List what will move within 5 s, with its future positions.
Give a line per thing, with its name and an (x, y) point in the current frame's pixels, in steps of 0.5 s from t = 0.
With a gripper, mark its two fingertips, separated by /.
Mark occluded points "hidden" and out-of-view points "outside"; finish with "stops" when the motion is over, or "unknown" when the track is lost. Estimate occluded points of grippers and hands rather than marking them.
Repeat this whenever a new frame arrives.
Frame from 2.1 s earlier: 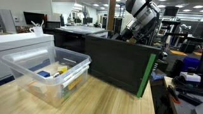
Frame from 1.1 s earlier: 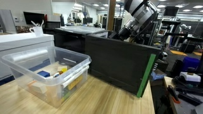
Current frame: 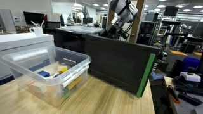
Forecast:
robot gripper: (96, 39)/(103, 44) (95, 39)/(102, 44) (96, 42)/(103, 47) (97, 46)/(104, 50) (97, 46)/(104, 51) (97, 46)/(104, 51) (98, 47)/(105, 51) (101, 48)/(108, 53) (108, 51)/(115, 56) (114, 53)/(122, 59) (113, 52)/(121, 58)

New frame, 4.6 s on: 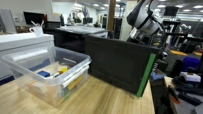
robot gripper: (115, 54)/(123, 60) (112, 51)/(120, 57) (110, 50)/(118, 56) (110, 51)/(117, 56) (108, 49)/(114, 55) (105, 47)/(109, 53) (105, 47)/(108, 54) (106, 48)/(109, 54) (103, 47)/(106, 53) (101, 45)/(103, 51) (98, 45)/(101, 50)

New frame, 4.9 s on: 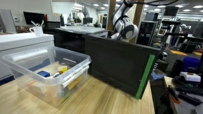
robot gripper: (99, 45)/(101, 50) (97, 45)/(100, 50) (96, 44)/(98, 50) (95, 44)/(97, 50) (95, 45)/(97, 51) (96, 46)/(98, 52) (97, 48)/(99, 53) (100, 48)/(103, 53) (108, 46)/(111, 50) (113, 40)/(115, 43) (114, 35)/(117, 36)

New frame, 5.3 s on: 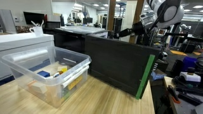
robot gripper: (114, 35)/(117, 36) (117, 44)/(120, 47) (118, 47)/(122, 51) (116, 48)/(121, 53) (114, 50)/(120, 55) (112, 52)/(119, 57) (108, 53)/(115, 58) (105, 54)/(112, 59) (104, 55)/(110, 59) (102, 56)/(108, 60) (101, 57)/(108, 61)

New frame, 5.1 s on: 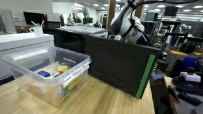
green snack bag: hidden hidden hidden hidden hidden hidden hidden hidden (127, 37) (129, 22) (124, 8)
robot gripper: (101, 57)/(108, 61) (103, 58)/(105, 59) (103, 56)/(105, 57) (105, 56)/(107, 57) (109, 55)/(111, 56) (116, 54)/(118, 55) (123, 52)/(124, 53) (125, 42)/(127, 43) (129, 32)/(131, 33) (132, 18)/(133, 19) outside

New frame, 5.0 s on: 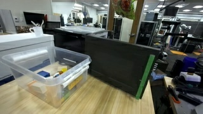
green snack bag: (124, 8) (114, 6) (105, 4) (94, 5) (86, 13) (82, 22) (81, 25) stops
robot gripper: outside outside outside outside (86, 6)/(87, 7) (80, 17)/(82, 18) (82, 18)/(84, 20) (90, 14)/(93, 17) (98, 22)/(102, 26) (100, 27)/(108, 33) (101, 31)/(111, 38)

